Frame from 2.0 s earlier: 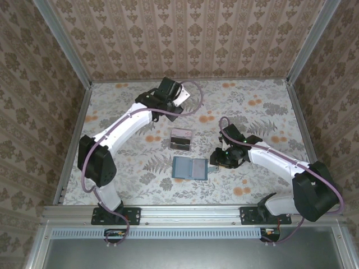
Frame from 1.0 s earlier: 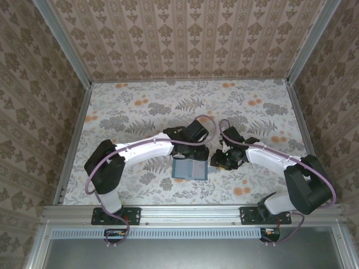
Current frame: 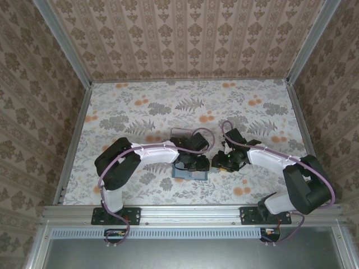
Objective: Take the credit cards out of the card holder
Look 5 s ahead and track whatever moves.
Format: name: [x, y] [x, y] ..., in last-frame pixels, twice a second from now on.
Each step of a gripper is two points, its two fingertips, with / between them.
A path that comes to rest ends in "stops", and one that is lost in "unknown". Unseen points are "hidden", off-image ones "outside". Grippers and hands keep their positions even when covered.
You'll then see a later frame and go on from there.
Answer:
robot's left gripper: [201, 170]/[206, 170] [199, 170]/[205, 170] [200, 171]/[206, 171] [203, 170]/[209, 170] [203, 170]/[209, 170] [198, 170]/[204, 171] [192, 168]/[199, 170] [186, 167]/[194, 169] [183, 165]/[190, 168] [184, 165]/[185, 165] [179, 170]/[182, 171]

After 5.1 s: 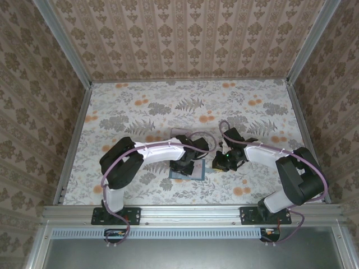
robot's left gripper: [178, 171]/[182, 172] [172, 172]/[178, 173] [172, 166]/[179, 166] [184, 160]/[186, 160] [181, 166]/[181, 166] [182, 168]/[183, 168] [190, 164]/[192, 164] [192, 166]/[196, 165] [190, 168]/[194, 167] stops
robot's right gripper: [213, 168]/[214, 169] [214, 167]/[218, 168] [215, 163]/[219, 164] [201, 164]/[205, 165] [196, 168]/[199, 169] [199, 169]/[202, 170] [202, 169]/[205, 170] [202, 169]/[205, 170] [199, 167]/[203, 168] stops

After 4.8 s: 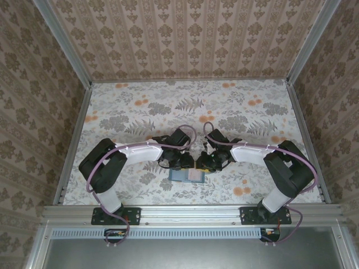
pink credit card: [195, 171] [194, 171] [193, 171] [189, 171] [186, 170] [186, 170] [187, 169] [187, 167] [180, 151] [175, 138] [174, 131]
robot's left gripper: [187, 168]/[192, 167] [189, 168]/[192, 167] [189, 167]/[189, 167] [184, 167]/[184, 167] [181, 165]/[181, 165] [184, 164]/[185, 164] [188, 167]/[190, 167] [188, 165]/[188, 165] [184, 151]/[184, 151] [182, 137]/[182, 137] [182, 130]/[182, 130]
robot's right gripper: [197, 169]/[201, 170] [198, 169]/[201, 170] [198, 169]/[202, 170] [198, 169]/[203, 170] [199, 169]/[203, 170] [199, 169]/[203, 170] [199, 169]/[203, 170] [200, 169]/[205, 170] [205, 167]/[209, 168] [210, 163]/[215, 164] [212, 163]/[217, 164]

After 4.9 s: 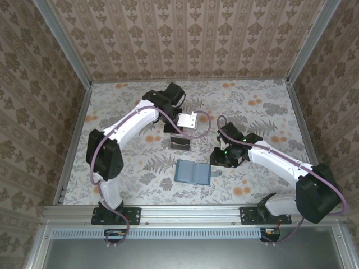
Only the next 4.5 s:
pink credit card: [174, 131] [177, 130] [180, 132] [182, 134] stops
robot's left gripper: [182, 131]/[182, 131] [184, 130]/[184, 130] [181, 130]/[181, 132] [181, 126]/[181, 130] [174, 121]/[178, 135] [133, 126]/[150, 136] [106, 135]/[125, 135] [106, 126]/[125, 126] [111, 126]/[130, 127] [110, 126]/[129, 127]
robot's right gripper: [212, 163]/[217, 164] [213, 164]/[218, 164] [214, 164]/[219, 165] [214, 163]/[219, 164] [214, 163]/[222, 164] [228, 144]/[248, 146] [250, 132]/[269, 136] [247, 122]/[266, 125] [241, 124]/[260, 125] [240, 123]/[260, 123]

